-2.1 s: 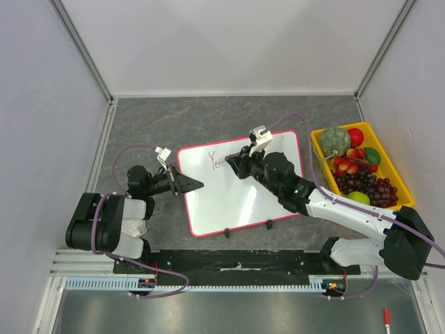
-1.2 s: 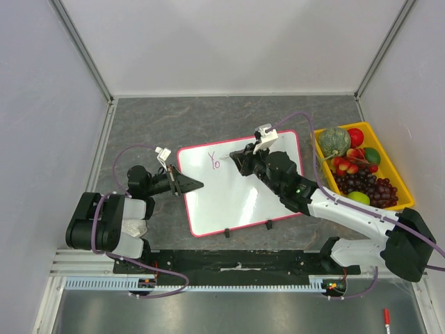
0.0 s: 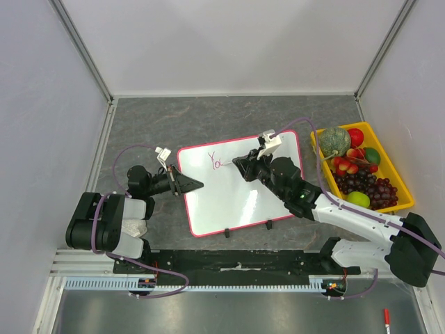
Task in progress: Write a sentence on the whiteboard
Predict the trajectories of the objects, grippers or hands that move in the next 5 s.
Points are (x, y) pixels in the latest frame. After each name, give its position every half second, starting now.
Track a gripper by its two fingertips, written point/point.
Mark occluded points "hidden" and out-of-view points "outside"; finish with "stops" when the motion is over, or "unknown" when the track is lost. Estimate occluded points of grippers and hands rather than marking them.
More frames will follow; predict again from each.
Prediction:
white marker pen: (236, 160) (237, 157) (237, 156) (239, 160) (242, 155) (241, 152) (240, 152) (239, 155) (243, 151) stops
robot's right gripper: (236, 158)/(238, 158) (235, 153)/(237, 152) (236, 156)/(238, 155) (238, 160)/(240, 159) (240, 154)/(242, 153) (240, 151)/(242, 151) (239, 152)/(241, 151) (237, 155)/(238, 154) (242, 150)/(244, 150) (242, 151)/(244, 150) (243, 157)/(245, 157)

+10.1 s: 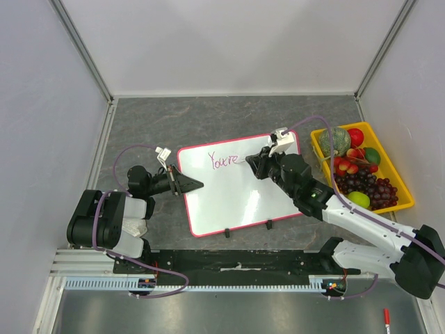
white marker pen: (250, 157) (253, 157) (260, 152) (263, 152) (265, 151) (265, 149) (263, 148) (261, 149) (262, 152) (266, 150) (266, 149)
robot's right gripper: (249, 157)/(251, 156) (253, 156)/(255, 155) (260, 150)/(262, 150) (263, 151)/(265, 150) (265, 150)/(267, 149) (264, 148)/(266, 148) (263, 147)/(265, 147) (260, 148)/(262, 148) (261, 153)/(263, 153) (265, 149)/(267, 148) (267, 147)/(269, 147)

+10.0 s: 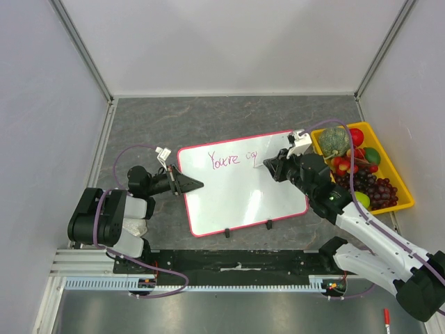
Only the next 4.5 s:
white marker pen: (268, 161) (269, 150) (270, 145) (272, 145) (274, 145) (277, 145) (279, 144) (277, 147) stops
robot's right gripper: (266, 161)/(268, 160) (268, 147)/(271, 147) (268, 145)/(270, 144) (270, 144)/(272, 144) (270, 149)/(272, 148) (272, 146)/(275, 146) (278, 144)/(280, 144) (274, 146)/(276, 146) (275, 150)/(277, 150) (276, 145)/(278, 145)

